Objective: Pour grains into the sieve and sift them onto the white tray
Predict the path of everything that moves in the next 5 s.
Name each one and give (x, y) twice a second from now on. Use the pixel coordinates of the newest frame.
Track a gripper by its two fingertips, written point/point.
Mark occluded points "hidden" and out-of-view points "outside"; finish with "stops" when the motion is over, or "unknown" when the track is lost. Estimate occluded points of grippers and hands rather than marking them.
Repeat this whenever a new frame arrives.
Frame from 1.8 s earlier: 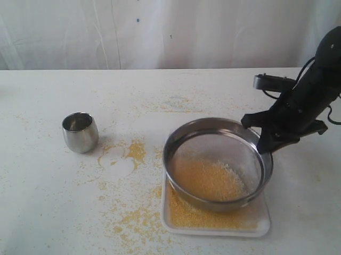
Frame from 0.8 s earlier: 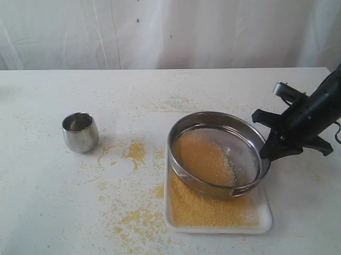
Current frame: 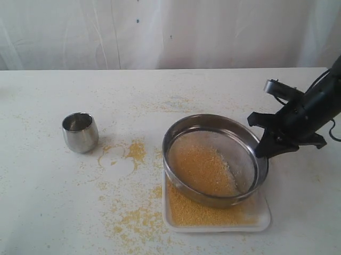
round steel sieve: (215, 160) (215, 159) (215, 157) (215, 155) (220, 158) (222, 161) (221, 162) (222, 157) (223, 154) (222, 159) (217, 136)
robot's right gripper: (258, 155)/(260, 156) (262, 147)/(265, 148) (262, 145)/(264, 146) (258, 152)/(260, 153) (271, 140)/(274, 141) (262, 158)/(264, 159) (264, 153)/(266, 153) (264, 151)/(266, 152) (258, 127)/(260, 128) (265, 150)/(267, 150) (257, 112)/(258, 113)

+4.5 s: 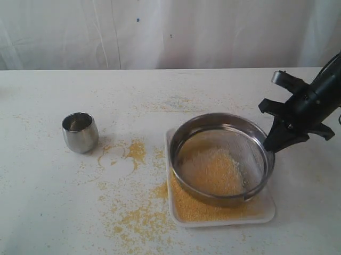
round steel sieve: (222, 159) (217, 136) (221, 154) (216, 152) (220, 151) (224, 150) (228, 149) (227, 144) (222, 142) (220, 146) (218, 153)
robot's right gripper: (265, 150)/(267, 150) (257, 112)/(258, 113) (266, 137)/(267, 137) (260, 140)/(262, 141) (249, 135)/(265, 139) (253, 143)/(267, 143) (261, 142)/(263, 142) (262, 138)/(264, 138) (259, 139)/(261, 140) (255, 143)/(257, 143) (254, 150)/(256, 150)

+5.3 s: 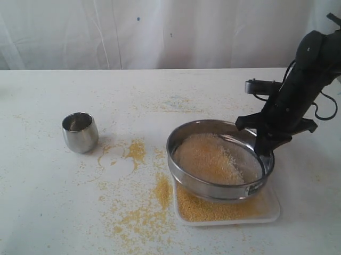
round steel sieve: (221, 160) (217, 149) (218, 158) (221, 161) (221, 162) (223, 173) (216, 158) (217, 160) (220, 166) (221, 142) (223, 149)
robot's right gripper: (255, 154)/(257, 154) (253, 145)/(254, 145) (256, 156)/(257, 156) (256, 151)/(258, 151) (260, 153)/(262, 153) (261, 164)/(263, 164) (255, 154)/(257, 154) (256, 153)/(258, 153) (258, 149)/(260, 149) (260, 146)/(262, 146) (263, 143)/(265, 142)

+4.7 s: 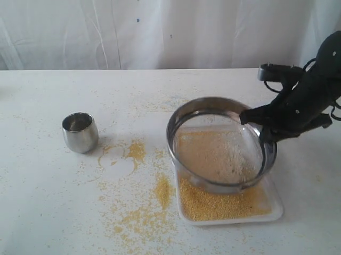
round steel sieve: (222, 145) (224, 152) (222, 154) (214, 152) (211, 155) (210, 160) stops
robot's right gripper: (260, 142)/(262, 142) (263, 146)/(265, 146) (262, 143)/(264, 143) (251, 139)/(253, 139) (248, 156)/(250, 156) (240, 152)/(255, 153) (293, 93)/(294, 93) outside outside outside outside

